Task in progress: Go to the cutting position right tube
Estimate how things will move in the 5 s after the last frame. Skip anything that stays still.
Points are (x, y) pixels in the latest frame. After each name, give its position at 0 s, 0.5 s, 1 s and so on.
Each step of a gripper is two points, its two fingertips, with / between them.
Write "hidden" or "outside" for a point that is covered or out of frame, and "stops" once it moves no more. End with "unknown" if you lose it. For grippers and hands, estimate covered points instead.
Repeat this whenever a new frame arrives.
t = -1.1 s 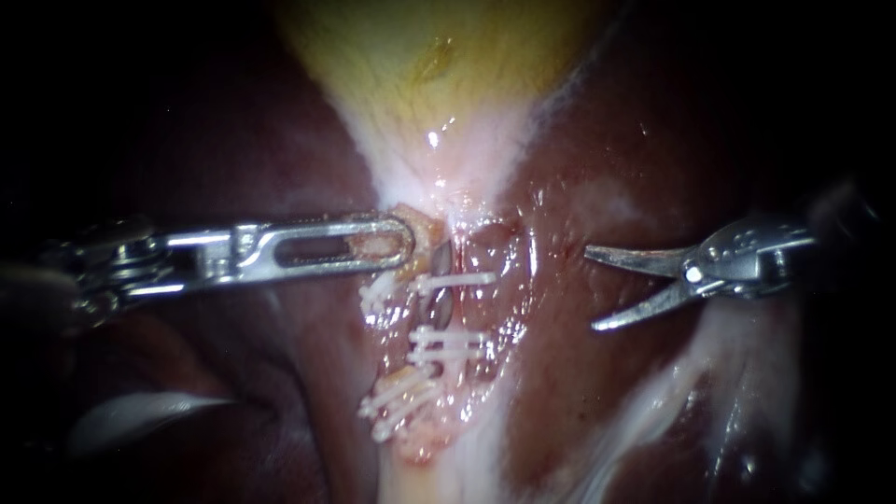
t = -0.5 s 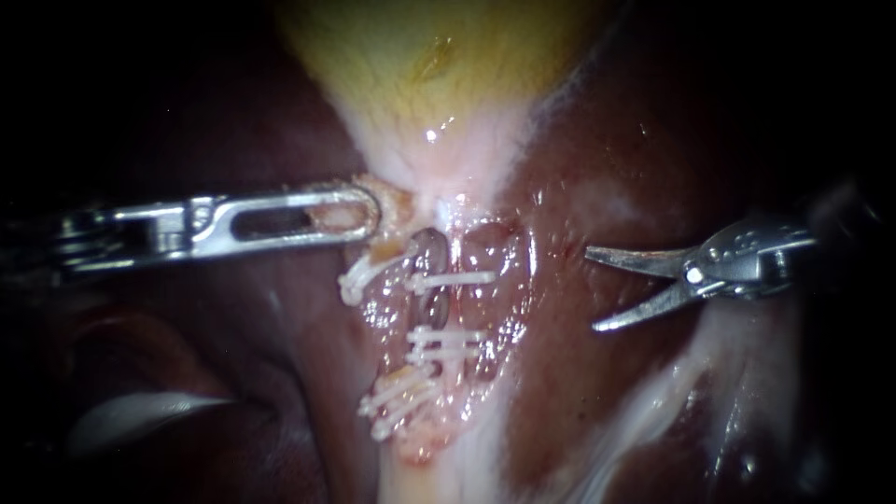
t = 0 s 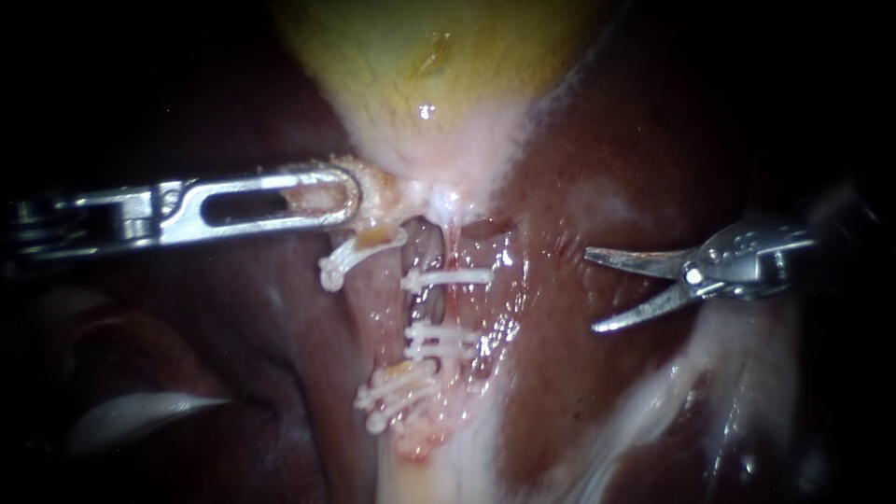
thin red tube with white clips: (452, 297) (452, 297) (452, 297) (452, 297) (450, 298) (446, 299) (443, 300) (441, 300) (438, 301) (433, 302) (424, 301)
right gripper: (584, 253)/(591, 329) (543, 258)/(539, 329) (521, 276)/(512, 336) (481, 282)/(473, 330) (454, 290)/(442, 330) (434, 292)/(422, 328) (417, 294)/(409, 331) (402, 296)/(403, 338) (388, 298)/(398, 346) (370, 307)/(385, 357) (359, 313)/(382, 371)

